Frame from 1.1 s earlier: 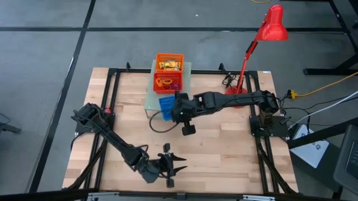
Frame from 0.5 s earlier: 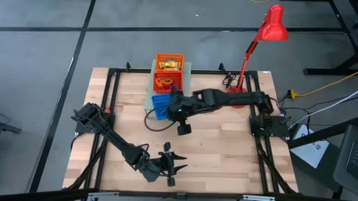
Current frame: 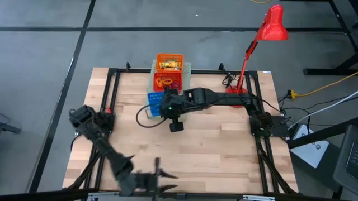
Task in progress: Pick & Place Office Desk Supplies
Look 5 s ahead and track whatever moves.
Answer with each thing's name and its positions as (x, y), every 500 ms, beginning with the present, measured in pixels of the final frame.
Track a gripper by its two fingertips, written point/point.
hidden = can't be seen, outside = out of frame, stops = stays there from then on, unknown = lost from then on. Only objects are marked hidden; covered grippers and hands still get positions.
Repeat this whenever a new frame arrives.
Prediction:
blue plastic basket: (163, 103) (164, 102) (168, 97) stops
robot's left gripper: (181, 177)/(180, 184) (170, 179)/(170, 186) (171, 179)/(172, 185) (172, 179)/(172, 185) (175, 178)/(175, 185) (175, 178)/(174, 185) (175, 178)/(174, 185) (175, 178)/(175, 185) (175, 178)/(175, 185) (187, 164)/(187, 171) (174, 167)/(173, 174)
robot's right gripper: (164, 113)/(164, 113) (164, 111)/(164, 110) (165, 107)/(165, 107) (165, 110)/(165, 109) (167, 109)/(167, 109) (166, 111)/(166, 107) (161, 117)/(161, 112) (161, 109)/(161, 104) (159, 117)/(159, 112) (173, 123)/(171, 116) (243, 143)/(239, 136)

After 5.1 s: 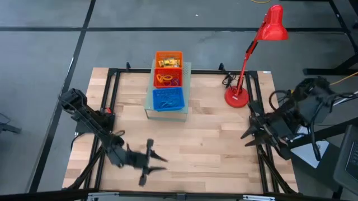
robot's left gripper: (170, 163)/(169, 170) (158, 141)/(157, 146) (149, 155)/(147, 161) (152, 143)/(151, 149) (136, 130)/(134, 136) (136, 131)/(134, 136) (138, 129)/(136, 134) (138, 130)/(136, 135) stops
robot's right gripper: (245, 146)/(241, 139) (245, 141)/(242, 136) (243, 142)/(240, 136) (249, 138)/(246, 132) (253, 119)/(251, 114) (246, 126)/(244, 121) (235, 141)/(233, 136) (237, 144)/(235, 139) stops

